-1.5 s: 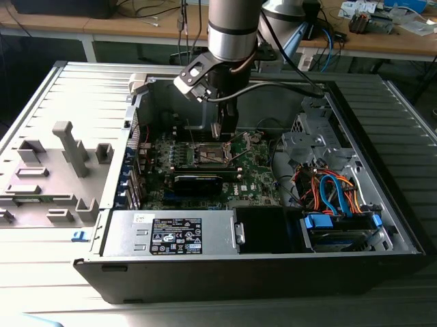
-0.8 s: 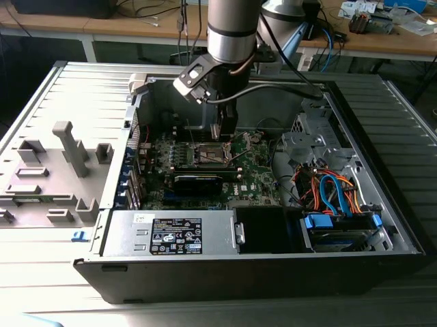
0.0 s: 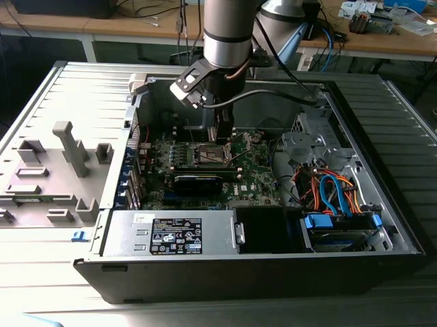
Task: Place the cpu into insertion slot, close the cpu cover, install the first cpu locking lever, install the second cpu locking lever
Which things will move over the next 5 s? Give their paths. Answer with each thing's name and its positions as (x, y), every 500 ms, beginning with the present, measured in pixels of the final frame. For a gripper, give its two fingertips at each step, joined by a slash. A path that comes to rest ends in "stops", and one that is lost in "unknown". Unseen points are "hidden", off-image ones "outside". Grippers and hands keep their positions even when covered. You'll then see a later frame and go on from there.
gripper: (221, 142)/(220, 128) (219, 145)/(218, 130) (218, 146)/(217, 132) (218, 147)/(216, 133) stops

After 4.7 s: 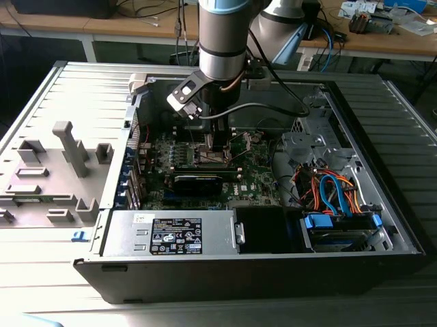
cpu chip: (213, 147) (213, 148) (213, 149) (213, 149) (213, 150) (212, 151) (211, 152) (211, 153) stops
gripper: (217, 150)/(216, 136) (217, 151)/(216, 136) (217, 151)/(216, 137) (217, 152)/(215, 138) (217, 153)/(215, 138) (217, 154)/(215, 139) (214, 155)/(213, 140) (214, 156)/(213, 142) (213, 157)/(212, 143) stops

